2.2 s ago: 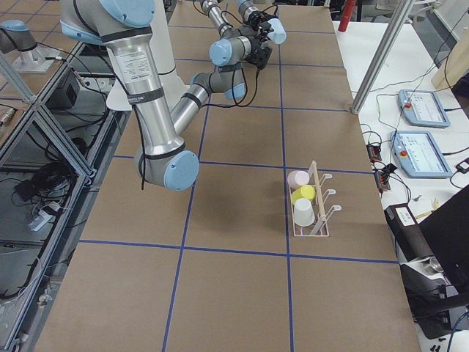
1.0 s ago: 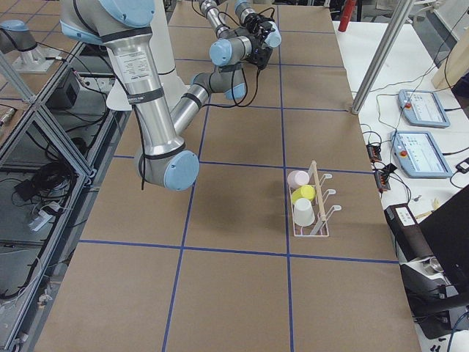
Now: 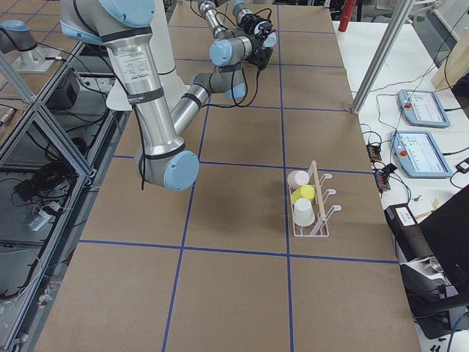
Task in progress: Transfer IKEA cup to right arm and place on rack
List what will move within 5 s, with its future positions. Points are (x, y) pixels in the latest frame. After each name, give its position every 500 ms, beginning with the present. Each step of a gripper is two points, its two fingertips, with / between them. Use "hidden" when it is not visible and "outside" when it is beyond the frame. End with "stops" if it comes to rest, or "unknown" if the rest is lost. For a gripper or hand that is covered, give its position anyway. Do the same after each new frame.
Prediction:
pale blue cup: (267, 37) (266, 36) (265, 36) (267, 38) (273, 45) (280, 52) (296, 69) (311, 85) (325, 102) (330, 123) (335, 143)
robot's left gripper: (263, 42)/(263, 42) (260, 44)/(261, 43) (260, 43)/(260, 42) (257, 48)/(263, 34) (259, 52)/(264, 34) (264, 51)/(267, 33) (272, 51)/(273, 37) (279, 46)/(278, 39) (283, 37)/(281, 35) stops
robot's right gripper: (274, 31)/(266, 51) (274, 31)/(267, 50) (274, 33)/(268, 47) (274, 33)/(268, 47) (277, 35)/(271, 49) (288, 48)/(282, 63) (302, 69)/(298, 85) (320, 83)/(318, 98) (338, 95)/(337, 108) (352, 112)/(352, 124) (353, 137)/(352, 149)

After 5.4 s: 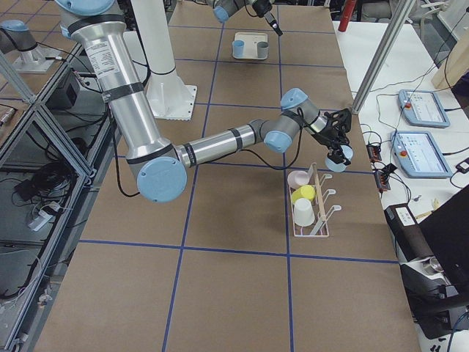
pale blue cup: (339, 158) (336, 166) (334, 171) (333, 173) (332, 176) (329, 180) (327, 183) stops
robot's left gripper: (282, 35)/(280, 33) (282, 35)/(279, 33) (281, 35)/(279, 32) (281, 35)/(279, 32) (281, 35)/(279, 32) (281, 35)/(279, 32) (282, 34)/(279, 32) (281, 27)/(278, 28) (278, 18)/(272, 25) (268, 19)/(261, 26) (257, 25)/(252, 31)
robot's right gripper: (349, 152)/(349, 164) (345, 161)/(344, 173) (344, 166)/(343, 178) (344, 167)/(343, 180) (344, 167)/(342, 180) (341, 168)/(340, 180) (335, 164)/(334, 182) (331, 155)/(330, 174) (309, 143)/(309, 163) (302, 142)/(302, 162) (298, 142)/(298, 162)

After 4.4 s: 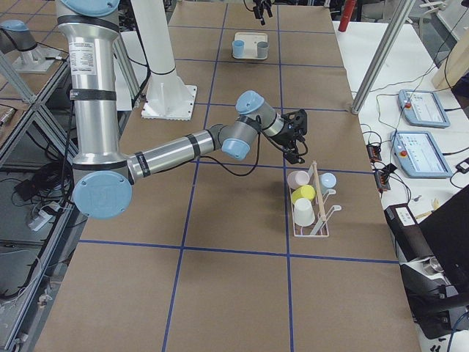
blue cup: (238, 48) (238, 48) (238, 48) (239, 48) (240, 46) (242, 44) (248, 42) (259, 42) (271, 42) (278, 40) (283, 36)
robot's left gripper: (271, 17)/(265, 25) (260, 24)/(254, 30) (253, 26)/(248, 32) (247, 34)/(242, 40) (241, 41)/(236, 46) (239, 44)/(239, 45) (253, 34)/(253, 34) (267, 37)/(267, 37) (272, 40)/(272, 40) (276, 42)/(276, 42) (281, 39)/(281, 39)
robot's right gripper: (303, 142)/(303, 162) (299, 142)/(299, 162) (297, 143)/(297, 162) (295, 142)/(296, 162) (295, 142)/(296, 162) (295, 142)/(296, 162) (295, 135)/(295, 154) (292, 120)/(290, 140) (287, 100)/(284, 120) (281, 84)/(276, 105) (275, 61)/(268, 81)

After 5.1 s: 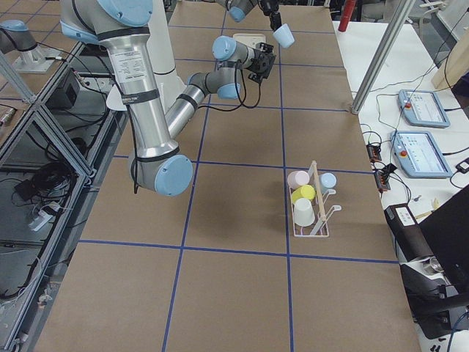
blue cup: (284, 36) (280, 34) (271, 34) (263, 34) (261, 34) (260, 34) (259, 34) (259, 34) (264, 39) (275, 50) (302, 79)
robot's left gripper: (282, 39)/(282, 39) (277, 41)/(277, 40) (264, 39)/(264, 38) (257, 39)/(257, 38) (256, 39)/(256, 38) (256, 39)/(256, 38) (255, 39)/(255, 39) (254, 39)/(254, 38) (255, 41)/(256, 35) (265, 42)/(265, 25) (269, 45)/(268, 32)
robot's right gripper: (274, 56)/(266, 76) (270, 36)/(260, 55) (269, 27)/(259, 45) (269, 26)/(259, 44) (269, 28)/(258, 46) (269, 28)/(258, 47) (269, 29)/(258, 47) (269, 31)/(260, 45) (268, 31)/(261, 43) (279, 43)/(273, 57) (315, 73)/(310, 88)

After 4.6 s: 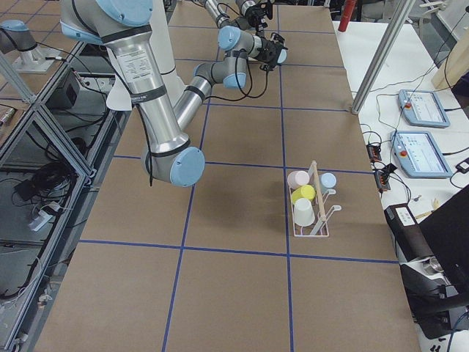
blue cup: (278, 54) (312, 90) (345, 126) (352, 151) (345, 170) (339, 188) (340, 190) (340, 192) (339, 192) (337, 193) (333, 195)
robot's right gripper: (287, 51)/(282, 65) (328, 84)/(323, 98) (366, 121)/(360, 135) (367, 154)/(363, 168) (357, 173)/(354, 187) (354, 182)/(351, 195) (356, 184)/(353, 197) (354, 187)/(351, 201) (353, 186)/(350, 199) stops

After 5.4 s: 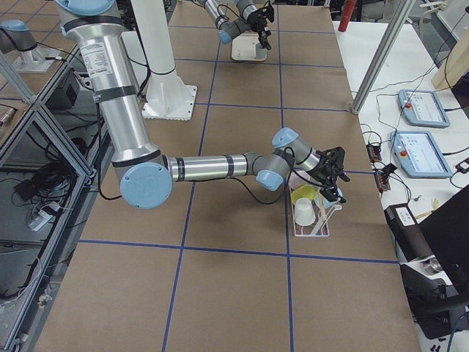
grey cup: (261, 51) (261, 51) (261, 51) (261, 51) (261, 51) (261, 51) (261, 51) (261, 51) (261, 51) (265, 44) (268, 38)
robot's left gripper: (271, 49)/(270, 36) (272, 49)/(271, 37) (277, 49)/(274, 43) (288, 38)/(283, 38) (286, 24)/(279, 30) (275, 30)/(270, 36) (270, 32)/(266, 39) (266, 39)/(261, 46) (262, 45)/(259, 49) (263, 45)/(263, 45) (275, 31)/(275, 31)
robot's right gripper: (348, 182)/(345, 202) (350, 170)/(347, 190) (342, 151)/(341, 171) (332, 131)/(331, 152) (318, 112)/(317, 132) (305, 106)/(305, 125) (301, 108)/(301, 128) (300, 108)/(300, 127) (300, 107)/(301, 126) (300, 107)/(301, 126) (300, 98)/(298, 118)

